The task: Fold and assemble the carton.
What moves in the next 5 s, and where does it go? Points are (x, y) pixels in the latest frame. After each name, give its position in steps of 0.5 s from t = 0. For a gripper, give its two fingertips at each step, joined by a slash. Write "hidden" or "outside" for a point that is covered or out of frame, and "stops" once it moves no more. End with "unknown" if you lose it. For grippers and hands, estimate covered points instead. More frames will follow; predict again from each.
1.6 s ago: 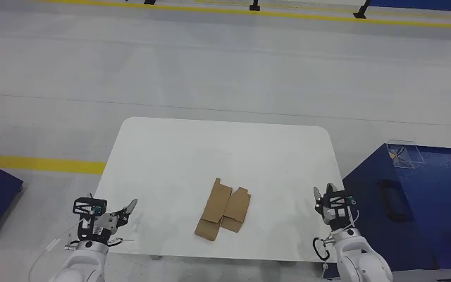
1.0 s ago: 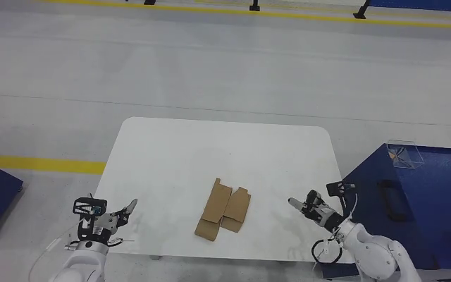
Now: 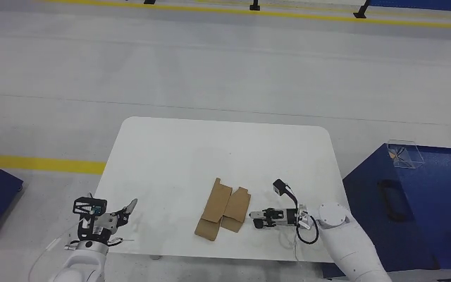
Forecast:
brown cardboard carton: (223, 209) (221, 208) (220, 208) (220, 205) (232, 172) (247, 152) (252, 155) (259, 159) (266, 160) (254, 150) (244, 140)
robot's right gripper: (250, 214)/(254, 221) (241, 207)/(248, 217) (235, 205)/(241, 214) (231, 205)/(231, 205) (246, 172)/(246, 172) (269, 160)/(269, 159) (277, 173)/(277, 172) (277, 173)/(276, 172) (293, 171)/(292, 171) (252, 155)/(252, 156) (253, 155)/(252, 155)

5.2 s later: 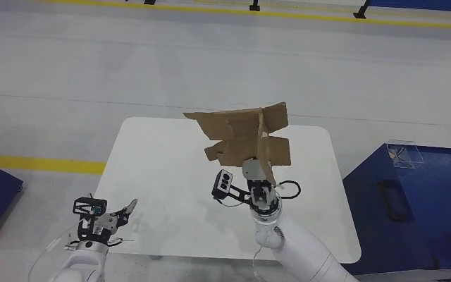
brown cardboard carton: (245, 137) (197, 196) (285, 125) (305, 163) (312, 177) (315, 166) (326, 158) (321, 167) (285, 192) (294, 193) (302, 195)
robot's right gripper: (256, 155)/(256, 156) (218, 214)/(218, 214) (290, 152)/(290, 152) (328, 173)/(327, 173) (333, 180)/(332, 180) (333, 179)/(333, 179) (341, 186)/(341, 186) (342, 189)/(342, 188) (305, 202)/(305, 202) (301, 228)/(301, 228) (340, 232)/(340, 231)

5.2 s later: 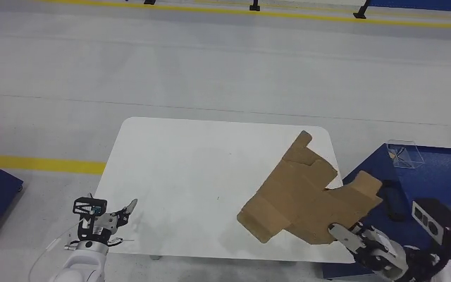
brown cardboard carton: (305, 195) (284, 226) (297, 216) (346, 179) (284, 180) (266, 193) (259, 208) (249, 224) (235, 241) (223, 249) (222, 240)
robot's left gripper: (93, 195)/(139, 201) (93, 195)/(139, 201) (93, 195)/(139, 201) (93, 195)/(139, 201) (93, 195)/(139, 201) (93, 195)/(139, 201) (93, 195)/(139, 201) (101, 193)/(142, 201) (181, 240)/(176, 228) (201, 253)/(200, 245) (204, 249)/(204, 249)
robot's right gripper: (328, 224)/(328, 223) (313, 238)/(312, 238) (321, 232)/(320, 232) (332, 194)/(332, 195) (278, 208)/(278, 209) (313, 189)/(313, 189) (276, 220)/(276, 221) (271, 221)/(271, 221) (257, 247)/(257, 247) (244, 253)/(243, 253) (238, 255)/(236, 256)

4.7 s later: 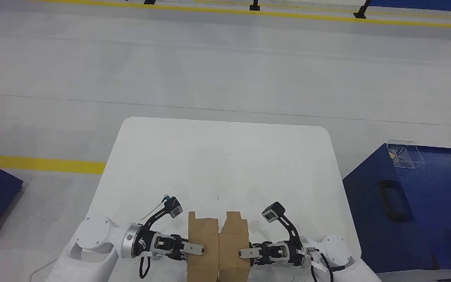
brown cardboard carton: (218, 250) (225, 234) (232, 218) (238, 205) (242, 205) (247, 206) (244, 221) (237, 248) (245, 258) (251, 259) (250, 246)
robot's left gripper: (205, 253)/(204, 250) (204, 249)/(204, 249) (206, 210)/(206, 210) (225, 203)/(225, 202) (229, 208)/(228, 208) (228, 203)/(217, 197) (193, 191)/(155, 177) (215, 207)/(174, 193) (245, 232)/(221, 207) (247, 233)/(228, 211) (226, 208)/(208, 200)
robot's right gripper: (239, 254)/(238, 254) (244, 253)/(234, 257) (293, 228)/(270, 209) (278, 258)/(271, 216) (251, 242)/(249, 217) (244, 226)/(244, 225) (255, 223)/(255, 223) (250, 266)/(250, 266) (256, 270)/(256, 270) (260, 264)/(260, 263) (262, 255)/(262, 255)

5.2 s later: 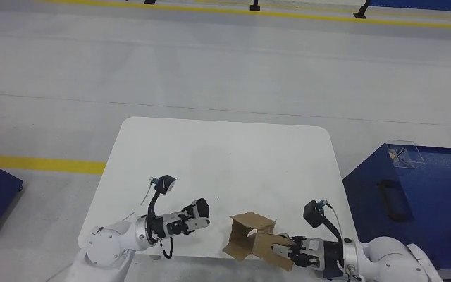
brown cardboard carton: (256, 240) (264, 246) (259, 250) (253, 248) (247, 247) (247, 233) (249, 216) (252, 210) (255, 211) (258, 215) (254, 210)
robot's left gripper: (211, 207)/(208, 223) (209, 230)/(236, 252) (221, 231)/(248, 244) (242, 239)/(243, 239) (244, 234)/(245, 234) (248, 234)/(248, 233) (256, 238)/(256, 238) (266, 227)/(266, 226) (266, 223)/(266, 223) (266, 220)/(266, 219) (264, 214)/(264, 214)
robot's right gripper: (270, 248)/(271, 247) (276, 251)/(276, 251) (271, 255)/(271, 255) (270, 252)/(270, 252) (283, 242)/(285, 226) (300, 210)/(309, 203) (306, 203)/(316, 198) (293, 207)/(317, 198) (275, 225)/(299, 212) (276, 217)/(300, 208) (280, 217)/(302, 206)

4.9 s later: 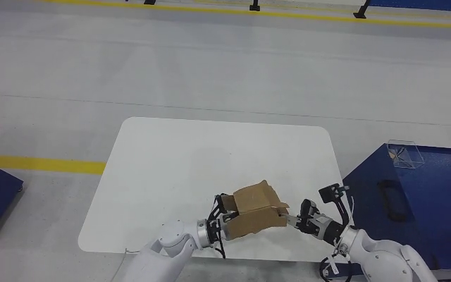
brown cardboard carton: (254, 210) (254, 208) (260, 214) (263, 219) (262, 219) (263, 219) (263, 219) (263, 221) (264, 223) (262, 220) (255, 207)
robot's left gripper: (265, 217)/(264, 216) (265, 213)/(265, 212) (270, 222)/(270, 221) (274, 231)/(274, 231) (273, 237)/(273, 237) (271, 234)/(271, 234) (269, 225)/(269, 225) (272, 228)/(272, 228) (274, 229)/(274, 229) (273, 228)/(273, 228) (263, 211)/(263, 210)
robot's right gripper: (279, 216)/(302, 206) (274, 219)/(296, 207) (281, 206)/(306, 199) (272, 207)/(299, 199) (277, 209)/(303, 201) (283, 203)/(308, 197) (288, 206)/(311, 196) (283, 209)/(307, 198) (274, 214)/(297, 203) (275, 213)/(298, 203) (291, 205)/(315, 199)

